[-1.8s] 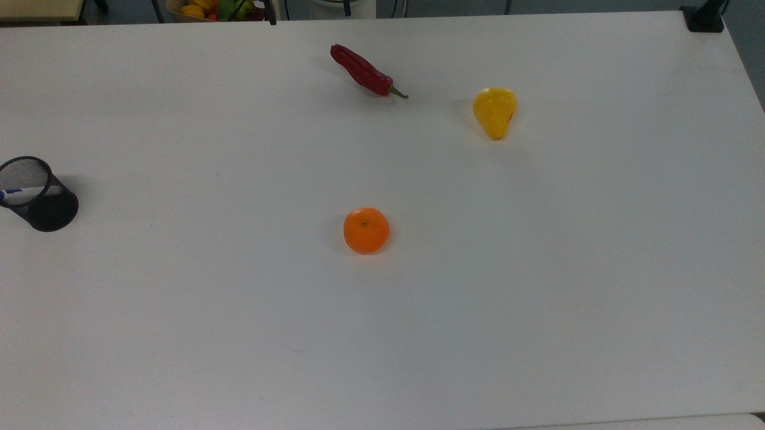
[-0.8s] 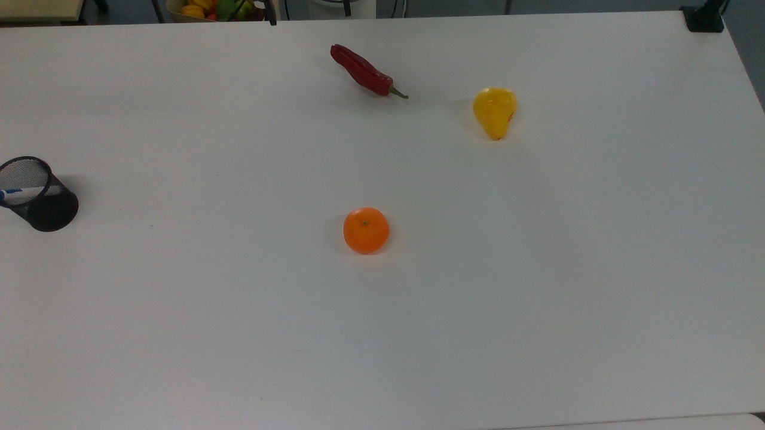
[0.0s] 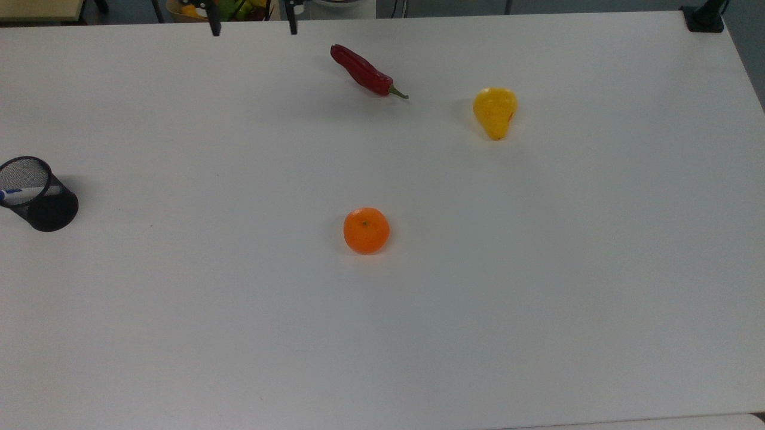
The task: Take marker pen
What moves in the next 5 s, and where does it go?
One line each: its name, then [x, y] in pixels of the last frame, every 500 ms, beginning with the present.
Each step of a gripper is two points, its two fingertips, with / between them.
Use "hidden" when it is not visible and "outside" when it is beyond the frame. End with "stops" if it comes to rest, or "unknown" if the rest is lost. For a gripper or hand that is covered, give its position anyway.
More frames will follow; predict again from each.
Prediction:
gripper: [216, 35]/[285, 34] [131, 72]/[200, 82] [71, 112]/[131, 130] [27, 141]/[72, 163] outside/[36, 186] outside/[14, 186] outside/[6, 193] outside/[6, 203] outside outside outside

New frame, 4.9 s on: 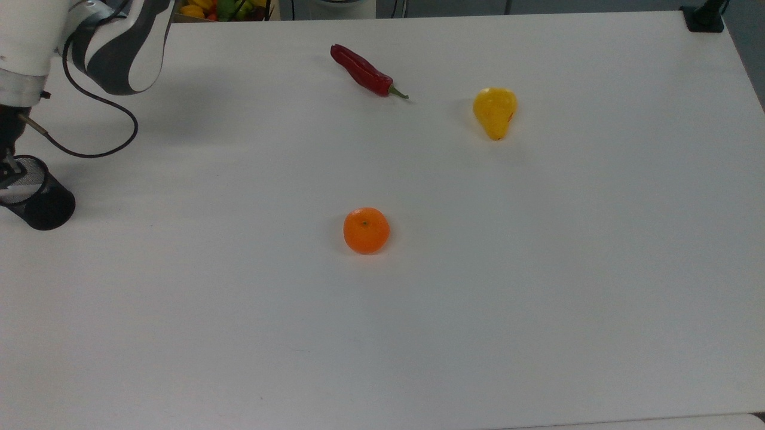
blue and white marker pen: [12, 190] hidden [12, 103] [138, 92] [269, 88] [342, 100] [368, 118] [372, 132] [378, 140] stops
gripper: outside outside outside [102, 106]/[112, 110] [262, 114]/[273, 115] [341, 135]/[351, 134] [366, 157]/[376, 156] [368, 169]/[377, 168] [349, 168]/[393, 164] [337, 157]/[390, 154] [297, 50]/[359, 49]

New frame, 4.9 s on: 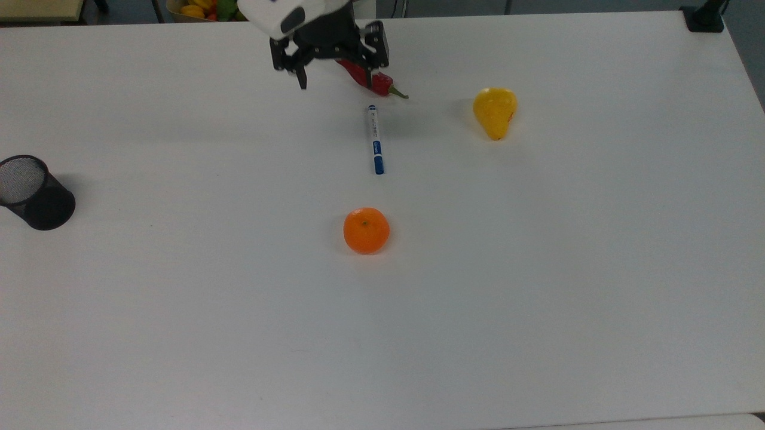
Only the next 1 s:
gripper: [306, 84]/[366, 83] outside outside

